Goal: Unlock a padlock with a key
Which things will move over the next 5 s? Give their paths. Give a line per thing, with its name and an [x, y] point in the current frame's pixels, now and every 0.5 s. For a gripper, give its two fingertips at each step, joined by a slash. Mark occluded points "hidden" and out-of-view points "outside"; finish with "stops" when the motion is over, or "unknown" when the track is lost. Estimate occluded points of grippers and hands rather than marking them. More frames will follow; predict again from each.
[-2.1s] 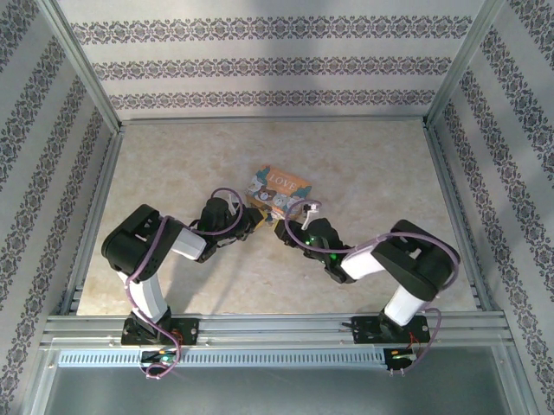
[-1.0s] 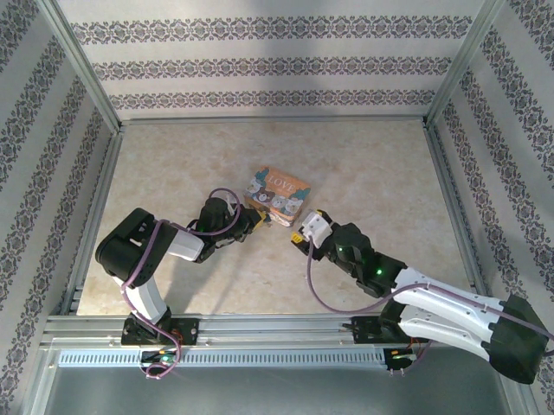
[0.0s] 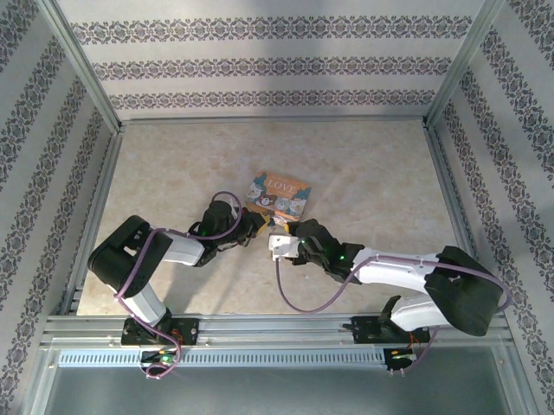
robot's right gripper: [284, 242]/[286, 227] [275, 236]/[277, 227] [273, 234]/[274, 227] [272, 233]/[274, 227] [272, 229]/[273, 224] [272, 225]/[272, 225] [271, 224]/[271, 224] [270, 223]/[270, 223] [269, 222]/[269, 222] [268, 221]/[276, 214] [296, 195]/[310, 189]

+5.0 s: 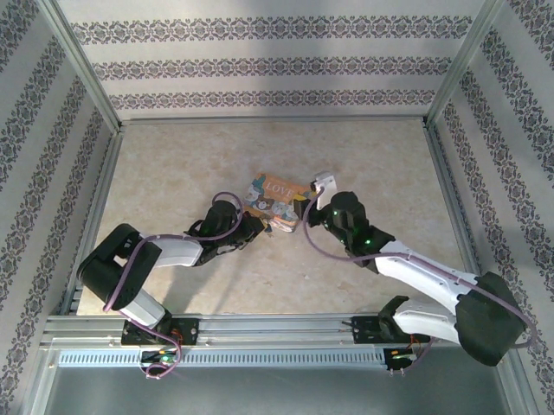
robot's left gripper: [266, 224]/[266, 224] [267, 226]/[267, 226] [266, 229]/[270, 227] [249, 218]/[263, 213] [227, 190]/[244, 181] [251, 194]/[263, 186] [248, 208]/[259, 202] [246, 210]/[260, 203] [244, 211]/[258, 204] stops
robot's right gripper: [296, 195]/[310, 189] [288, 197]/[301, 198] [281, 199]/[293, 202] [286, 192]/[301, 196] [296, 205]/[319, 212] [287, 207]/[307, 216] [280, 189]/[299, 198] [297, 189]/[317, 197] [289, 224]/[302, 229] [280, 232]/[288, 235] [277, 228]/[282, 231]

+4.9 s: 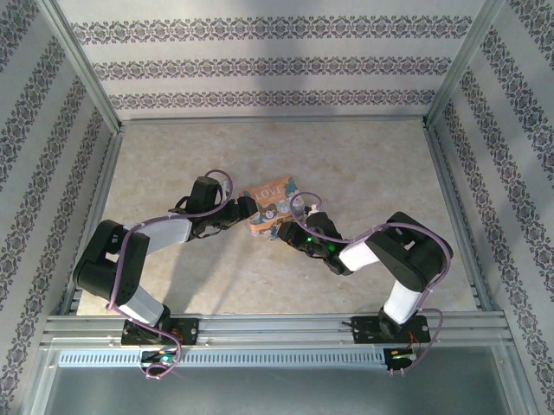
robot's right gripper: [277, 228]/[283, 231] [275, 227]/[279, 229] [272, 225]/[274, 226] [276, 225]/[276, 226] [280, 224]/[280, 224] [283, 223]/[283, 223] [284, 224]/[285, 226] [291, 216]/[298, 222] [286, 221]/[304, 231] [269, 219]/[288, 230] [264, 217]/[282, 230]

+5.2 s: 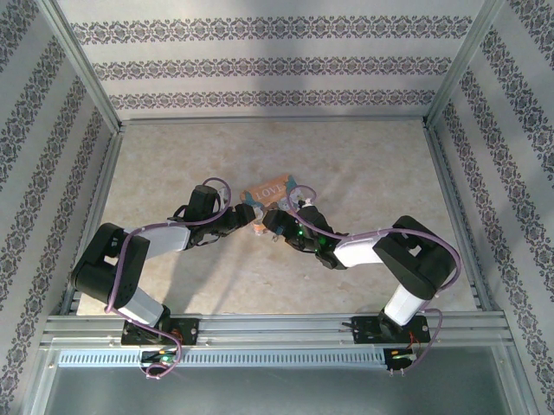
robot's right gripper: [264, 217]/[280, 229] [262, 218]/[276, 229] [266, 215]/[279, 227] [292, 221]/[301, 226] [283, 220]/[293, 226] [280, 217]/[291, 224] [274, 215]/[283, 221] [273, 217]/[281, 220] [275, 219]/[280, 221] [278, 222]/[279, 222] [280, 221]/[280, 221]

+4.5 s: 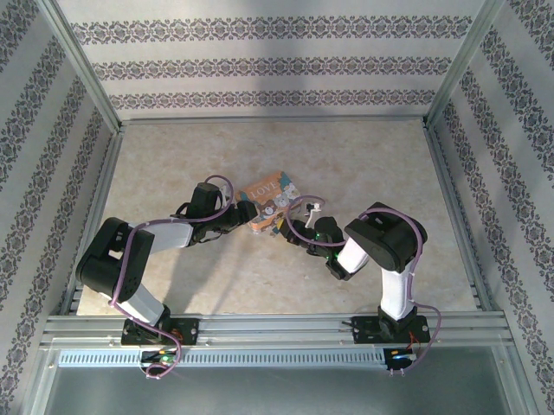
small teal padlock: [278, 227] [281, 224] [285, 221] [297, 217] [311, 212] [318, 230] [309, 265] [303, 273] [298, 274] stops
small silver key: [273, 234] [275, 230] [279, 226] [291, 222] [307, 219] [317, 238] [309, 275] [303, 284] stops
robot's left gripper: [245, 219]/[258, 211] [245, 218]/[258, 211] [245, 218]/[258, 211] [238, 220]/[254, 211] [207, 193]/[232, 188] [164, 181]/[198, 178] [152, 180]/[188, 176] [152, 180]/[188, 176] [152, 181]/[188, 178] [145, 185]/[181, 180] [136, 193]/[172, 185]
robot's right gripper: [278, 222]/[279, 222] [280, 221]/[280, 221] [288, 211]/[288, 211] [301, 212]/[301, 212] [318, 200]/[318, 200] [322, 221]/[322, 221] [307, 259]/[307, 259] [298, 269]/[298, 269] [290, 267]/[297, 267] [317, 216]/[332, 216] [356, 200]/[386, 202]

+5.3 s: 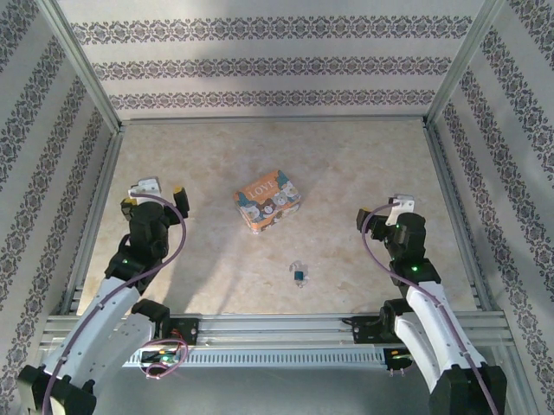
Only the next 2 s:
robot's left gripper: [138, 194]/[174, 187] [150, 198]/[184, 192] [150, 200]/[183, 194] [147, 203]/[178, 196] [161, 199]/[191, 197]
robot's right gripper: [366, 208]/[398, 211] [371, 205]/[401, 209] [368, 198]/[397, 201] [360, 181]/[390, 182] [360, 185]/[389, 186]

